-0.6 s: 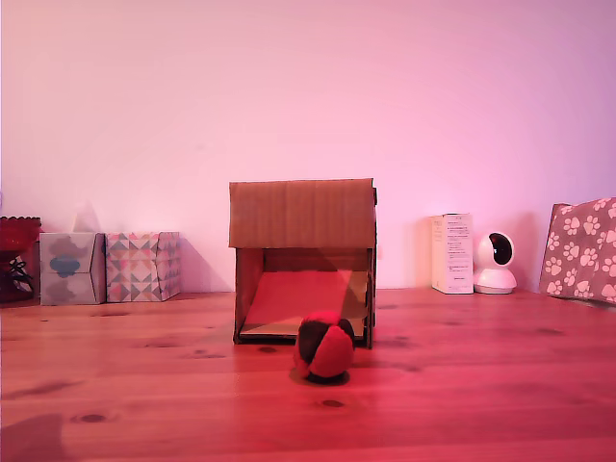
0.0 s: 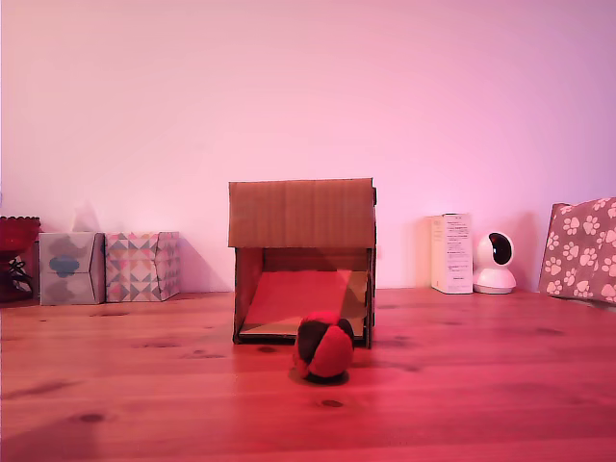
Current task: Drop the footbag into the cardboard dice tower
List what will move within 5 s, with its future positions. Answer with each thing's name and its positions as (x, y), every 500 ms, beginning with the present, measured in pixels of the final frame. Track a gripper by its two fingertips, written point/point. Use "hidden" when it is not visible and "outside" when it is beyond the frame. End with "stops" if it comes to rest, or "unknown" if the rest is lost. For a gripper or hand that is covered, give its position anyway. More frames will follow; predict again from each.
red and black footbag: (323, 348) (323, 348) (323, 348) (322, 348) (322, 348) (322, 348) (322, 348) (318, 333) (297, 257) (276, 181) (264, 122)
gripper: outside outside (80, 142)/(80, 141) (165, 228)/(165, 227) (197, 238)/(224, 224) (259, 262)/(308, 254) (303, 310)/(355, 313) (316, 346)/(360, 353) (324, 347)/(336, 348) (285, 204)/(295, 201) (260, 102)/(270, 98)

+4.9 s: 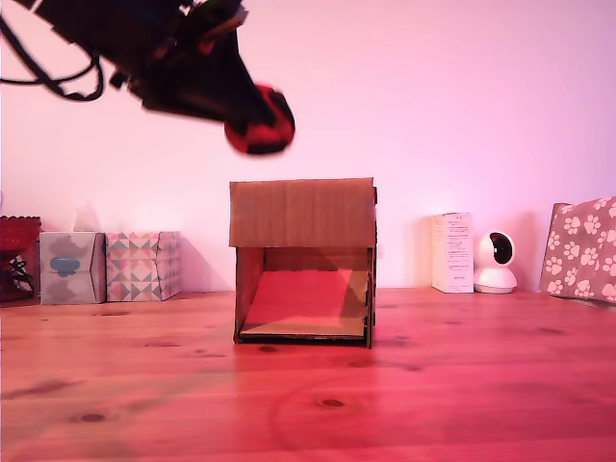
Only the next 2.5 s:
red and black footbag: (259, 120) (283, 128) (307, 136) (312, 187) (306, 270) (301, 336)
gripper: (260, 120)/(271, 117) (268, 73)/(279, 70) (308, 99)/(318, 96) (312, 167)/(321, 165) (290, 168)/(329, 159) (284, 116)/(291, 113)

